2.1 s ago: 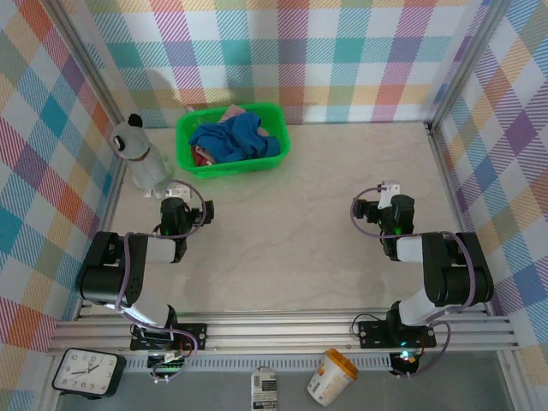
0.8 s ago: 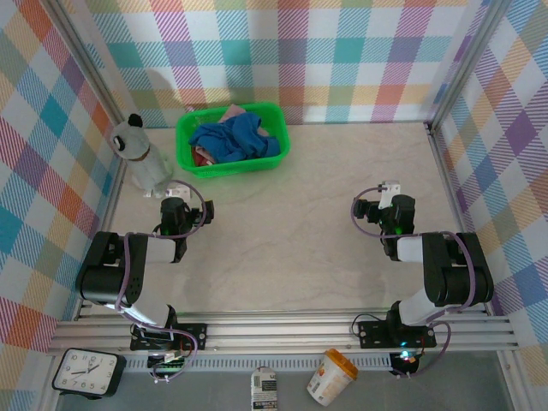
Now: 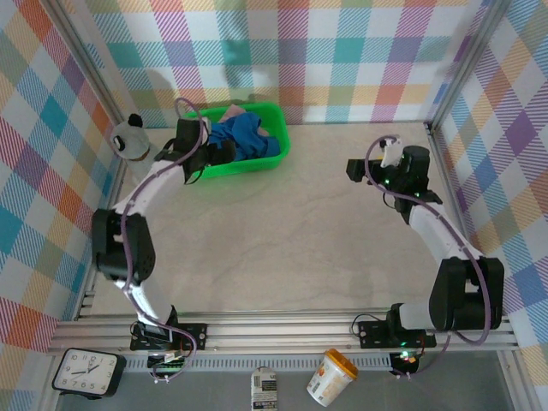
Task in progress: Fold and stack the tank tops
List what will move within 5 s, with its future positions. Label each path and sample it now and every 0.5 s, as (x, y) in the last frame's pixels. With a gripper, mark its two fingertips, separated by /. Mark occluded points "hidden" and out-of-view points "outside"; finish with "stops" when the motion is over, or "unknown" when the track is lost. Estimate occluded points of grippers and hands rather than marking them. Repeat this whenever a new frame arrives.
blue tank top: (235, 140) (235, 140) (237, 133) (240, 126) (284, 196) (296, 222) (296, 224) (295, 220) (288, 197) (260, 184) (289, 203)
robot's left gripper: (202, 155)/(230, 150) (232, 145)/(253, 140) (250, 142)/(250, 142) (241, 86)/(242, 86) (286, 147)/(286, 147) (273, 194)/(295, 191) (254, 219)/(276, 216) (286, 225)/(291, 225) (274, 155)/(275, 155) (232, 123)/(233, 123) (322, 167)/(324, 167)
robot's right gripper: (349, 162)/(375, 160) (321, 173)/(343, 173) (321, 176)/(343, 177) (321, 170)/(342, 172) (329, 178)/(350, 175) (324, 232)/(343, 232) (309, 255)/(323, 254) (317, 250)/(319, 250) (322, 174)/(322, 173) (308, 150)/(309, 149) (365, 163)/(366, 163)

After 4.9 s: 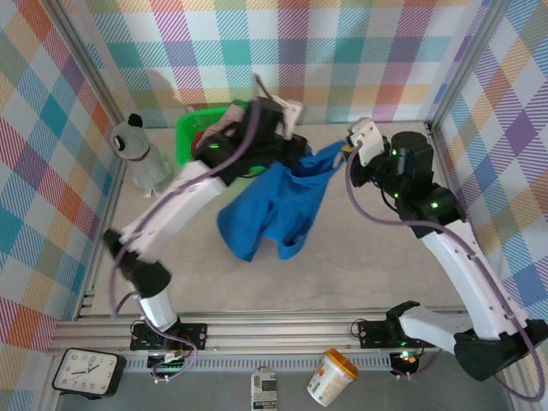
blue tank top: (280, 200) (325, 215) (325, 215) (329, 215) (333, 212) (332, 207) (332, 207) (334, 207) (337, 205) (360, 185) (335, 218)
robot's left gripper: (302, 143)/(303, 144) (326, 183)/(345, 188) (267, 193)/(285, 196) (284, 212)/(297, 213) (298, 251)/(313, 249) (275, 224)/(289, 224) (279, 231)/(288, 232) (291, 222)/(291, 222) (302, 200)/(302, 200) (335, 147)/(335, 147) (269, 218)/(269, 218)
robot's right gripper: (346, 145)/(346, 145) (374, 183)/(384, 183) (321, 211)/(335, 211) (317, 224)/(331, 226) (323, 205)/(335, 207) (326, 209)/(342, 211) (333, 242)/(349, 247) (334, 253)/(349, 257) (342, 248)/(343, 248) (390, 167)/(391, 167) (313, 255)/(316, 254)

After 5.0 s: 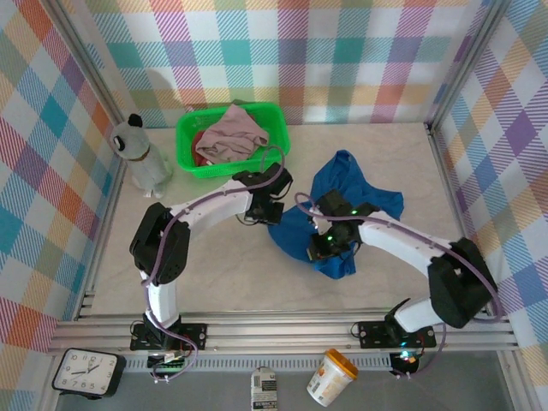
blue tank top: (335, 218) (332, 218) (329, 218) (327, 218) (326, 218) (324, 211) (317, 193) (299, 173) (320, 160) (332, 166) (331, 183)
robot's left gripper: (268, 218)/(268, 218) (251, 214)/(251, 214) (251, 215)/(252, 215) (253, 217)/(253, 217) (254, 218)/(254, 218) (254, 218)/(254, 218) (247, 173)/(247, 173) (199, 110)/(199, 110) (239, 82)/(239, 82) (266, 69)/(266, 69) (248, 199)/(248, 199)
robot's right gripper: (312, 256)/(316, 255) (324, 257)/(336, 255) (325, 266)/(334, 265) (313, 274)/(323, 270) (317, 276)/(328, 272) (317, 270)/(321, 269) (342, 204)/(343, 203) (373, 127)/(374, 127) (405, 91)/(406, 91) (417, 99)/(418, 99) (339, 254)/(339, 254)

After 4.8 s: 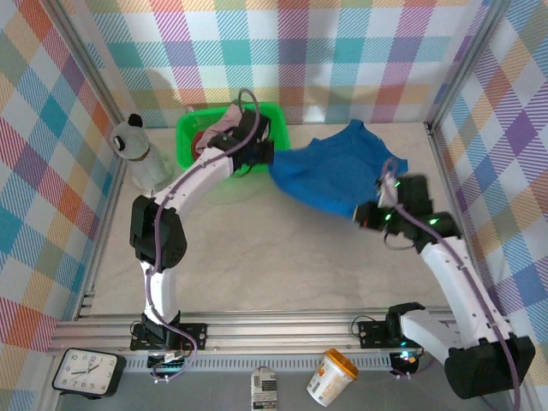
blue tank top: (339, 170) (319, 204) (304, 208) (301, 212) (301, 212) (301, 212) (303, 212) (304, 212) (305, 211) stops
robot's left gripper: (263, 152)/(263, 152) (233, 204)/(234, 204) (218, 202)/(218, 202) (206, 204)/(222, 202) (265, 238)/(285, 241) (301, 287)/(314, 293) (297, 300)/(307, 307) (298, 299)/(300, 300) (304, 289)/(304, 289) (290, 272)/(290, 272) (277, 259)/(277, 259)
robot's right gripper: (356, 213)/(356, 213) (333, 263)/(333, 263) (309, 283)/(311, 283) (319, 256)/(332, 256) (365, 202)/(379, 208) (359, 207)/(370, 211) (356, 216)/(364, 218) (363, 215)/(364, 215) (366, 213)/(367, 213) (356, 207)/(360, 208) (349, 198)/(352, 199)

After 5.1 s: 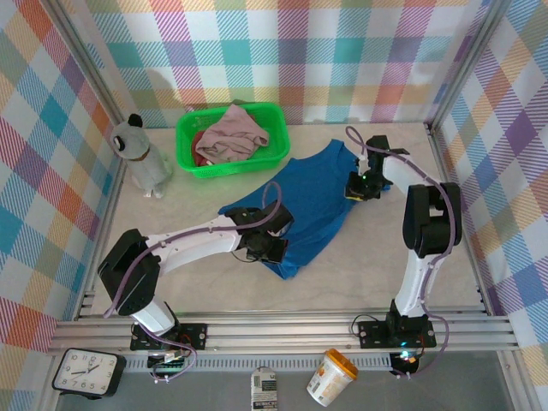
robot's left gripper: (275, 257)/(276, 257) (264, 247)/(264, 247) (255, 248)/(255, 248) (255, 248)/(255, 248) (255, 247)/(255, 247) (259, 251)/(259, 251) (264, 254)/(264, 254) (286, 264)/(286, 264) (302, 294)/(302, 294) (293, 276)/(293, 276) (274, 260)/(274, 260)
robot's right gripper: (347, 197)/(350, 198) (337, 195)/(342, 197) (343, 195)/(352, 197) (341, 207)/(350, 209) (340, 205)/(341, 205) (354, 200)/(355, 201) (356, 194)/(357, 194) (367, 203)/(367, 203) (378, 222)/(379, 222) (371, 208)/(372, 208) (361, 203)/(361, 203)

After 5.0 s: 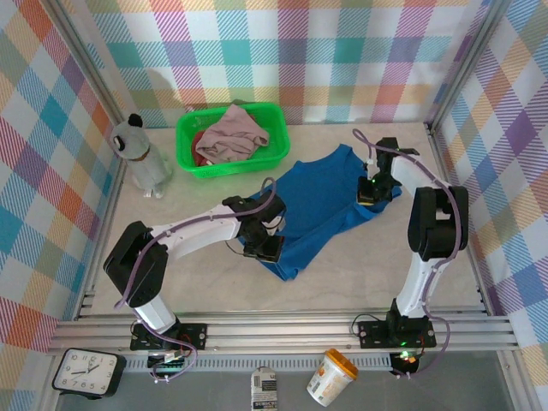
blue tank top: (310, 208) (310, 208) (310, 208) (310, 208) (307, 210) (305, 211) (305, 212) (306, 213) (306, 213) (309, 218) (315, 227)
robot's left gripper: (274, 260)/(274, 260) (265, 258)/(270, 259) (285, 262)/(299, 267) (283, 273)/(289, 275) (267, 275)/(269, 276) (253, 270)/(264, 276) (271, 260)/(285, 267) (279, 273)/(293, 279) (275, 257)/(289, 261) (278, 277)/(292, 282) (295, 294)/(310, 300)
robot's right gripper: (361, 202)/(361, 203) (355, 204)/(361, 205) (369, 203)/(378, 204) (359, 213)/(367, 214) (359, 212)/(366, 213) (385, 205)/(396, 209) (382, 205)/(390, 209) (381, 201)/(390, 204) (337, 210)/(345, 212) (336, 230)/(345, 233) (358, 245)/(368, 249)

